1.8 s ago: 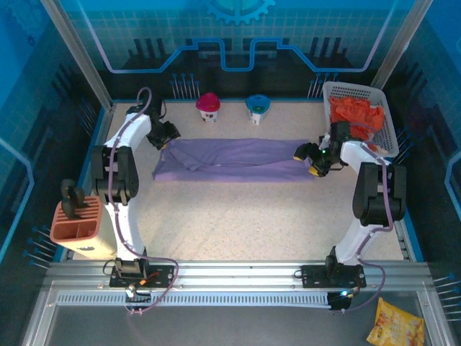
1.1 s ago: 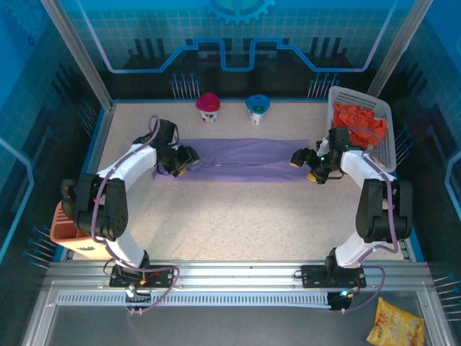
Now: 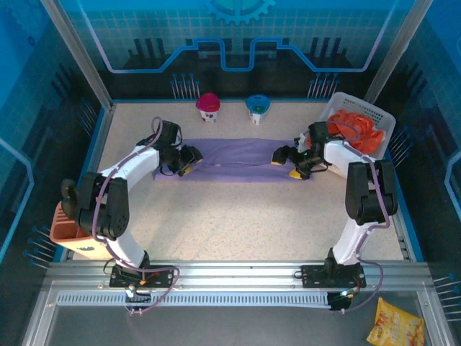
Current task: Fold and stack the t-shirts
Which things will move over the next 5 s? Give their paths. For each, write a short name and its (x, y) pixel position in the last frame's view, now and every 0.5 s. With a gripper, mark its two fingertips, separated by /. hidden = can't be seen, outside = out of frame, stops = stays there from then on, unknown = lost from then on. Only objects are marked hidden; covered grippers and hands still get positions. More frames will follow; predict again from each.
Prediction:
robot's left gripper: (181, 166)/(190, 158) (182, 166)/(191, 159) (183, 167)/(191, 160) (178, 171)/(188, 164) (183, 169)/(193, 163) (181, 170)/(191, 164) (185, 152)/(186, 152) (191, 141)/(191, 141) (183, 144)/(196, 142) (172, 165)/(184, 158) (160, 169)/(169, 162)
robot's right gripper: (275, 162)/(292, 173) (271, 163)/(285, 176) (264, 174)/(282, 183) (289, 173)/(311, 179) (322, 171)/(344, 182) (320, 162)/(341, 176) (312, 170)/(333, 183) (311, 170)/(332, 183) (304, 173)/(326, 184) (278, 168)/(300, 174) (276, 168)/(296, 176)

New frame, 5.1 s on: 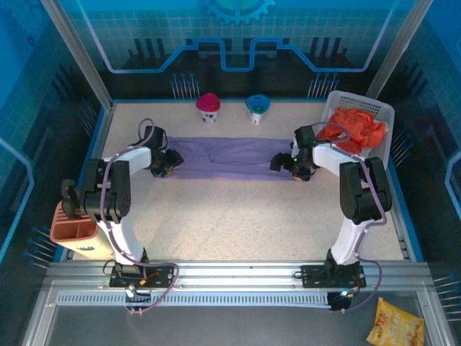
purple t-shirt: (233, 159) (233, 159) (233, 159) (233, 161) (239, 174) (244, 183) (247, 185) (246, 187) (243, 190) stops
cup with pink lid: (208, 107) (208, 107) (208, 107) (208, 107) (208, 107) (209, 107) (216, 104) stops
robot's left gripper: (160, 169)/(168, 162) (150, 162)/(161, 154) (151, 160)/(163, 152) (160, 177)/(172, 169) (173, 173)/(185, 166) (193, 160)/(205, 155) (218, 155)/(230, 152) (216, 156)/(229, 153) (191, 154)/(204, 150) (186, 151)/(197, 146) (188, 144)/(195, 140)
robot's right gripper: (277, 168)/(296, 176) (281, 155)/(303, 163) (271, 139)/(292, 145) (269, 149)/(288, 157) (268, 176)/(286, 186) (259, 199)/(278, 208) (238, 212)/(259, 220) (228, 212)/(250, 219) (248, 219)/(271, 228) (274, 206)/(293, 215) (271, 209)/(290, 217)

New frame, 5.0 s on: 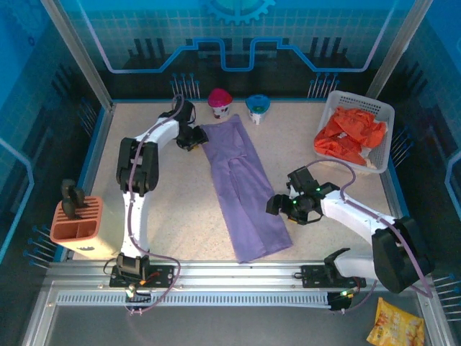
purple t-shirt: (243, 190) (240, 186) (237, 182) (235, 180) (235, 180) (235, 180) (235, 180) (235, 180) (233, 182) (229, 187) (228, 177)
robot's left gripper: (188, 144)/(195, 140) (190, 133)/(191, 133) (183, 126)/(187, 124) (180, 153)/(190, 146) (195, 205)/(207, 198) (206, 232)/(217, 225) (219, 237)/(227, 232) (228, 234)/(233, 230) (219, 234)/(220, 234) (204, 240)/(204, 240) (196, 212)/(196, 212)
robot's right gripper: (271, 209)/(290, 217) (272, 208)/(290, 216) (271, 211)/(289, 218) (272, 216)/(283, 221) (272, 222)/(283, 226) (274, 229)/(282, 232) (275, 230)/(281, 233) (275, 230)/(280, 232) (274, 232)/(274, 232) (268, 239)/(269, 239) (260, 208)/(261, 208)

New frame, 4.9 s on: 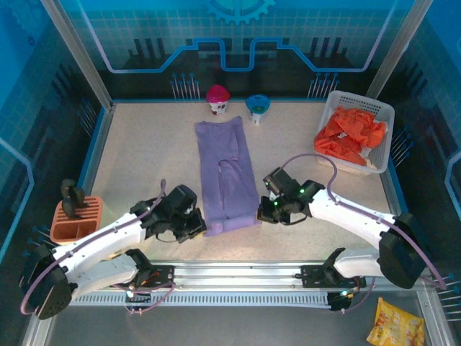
purple t-shirt: (228, 179) (228, 170) (227, 164) (227, 164) (227, 164) (227, 164) (227, 164) (227, 166) (227, 180) (225, 185) (224, 177)
robot's left gripper: (197, 220)/(197, 220) (197, 189)/(197, 189) (199, 166)/(199, 166) (185, 174)/(200, 167) (183, 199)/(199, 192) (194, 201)/(205, 194) (198, 198)/(204, 195) (201, 196)/(201, 196) (199, 213)/(199, 213) (194, 215)/(194, 215) (189, 193)/(189, 193)
robot's right gripper: (261, 215)/(261, 215) (257, 184)/(257, 184) (249, 164)/(250, 164) (242, 159)/(258, 165) (257, 189)/(273, 195) (250, 192)/(263, 197) (250, 189)/(257, 193) (254, 196)/(255, 196) (257, 216)/(258, 216) (256, 214)/(256, 214) (249, 186)/(249, 186)

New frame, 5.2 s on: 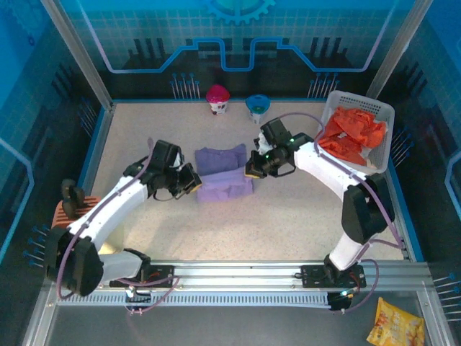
purple t-shirt: (223, 174) (223, 166) (221, 161) (222, 191) (222, 192) (220, 182) (218, 170) (218, 168) (218, 171) (221, 195) (219, 190)
robot's left gripper: (190, 179)/(190, 179) (189, 158)/(189, 158) (190, 161)/(190, 161) (194, 213)/(194, 213) (191, 208)/(191, 208) (185, 178)/(185, 178) (184, 162)/(184, 161) (185, 150)/(185, 150) (185, 187)/(185, 187) (188, 217)/(188, 217) (186, 184)/(186, 184)
robot's right gripper: (248, 172)/(248, 172) (244, 152)/(244, 152) (247, 159)/(248, 160) (255, 219)/(255, 219) (252, 208)/(252, 208) (243, 176)/(244, 177) (239, 157)/(240, 157) (237, 151)/(238, 151) (247, 191)/(248, 191) (255, 222)/(255, 222) (245, 182)/(245, 182)

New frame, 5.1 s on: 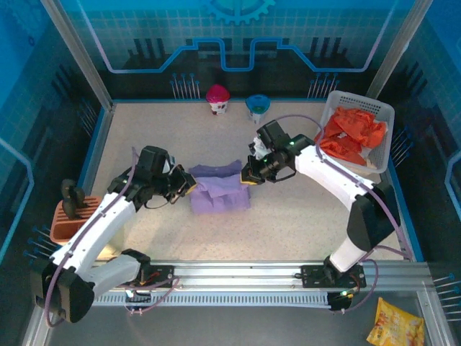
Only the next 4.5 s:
purple t-shirt: (219, 188) (217, 180) (215, 172) (213, 167) (213, 167) (213, 167) (213, 168) (220, 177) (236, 197) (242, 205)
robot's left gripper: (185, 179)/(185, 178) (182, 170)/(182, 170) (181, 158)/(181, 158) (169, 154)/(176, 137) (166, 167)/(176, 153) (179, 193)/(190, 181) (177, 195)/(187, 183) (167, 182)/(178, 170) (185, 179)/(195, 172) (196, 183)/(208, 180)
robot's right gripper: (243, 179)/(244, 179) (237, 161)/(237, 161) (233, 152)/(233, 152) (221, 135)/(238, 146) (233, 155)/(250, 163) (233, 170)/(245, 177) (235, 179)/(239, 182) (244, 190)/(244, 190) (264, 220)/(267, 221) (260, 183)/(279, 185)

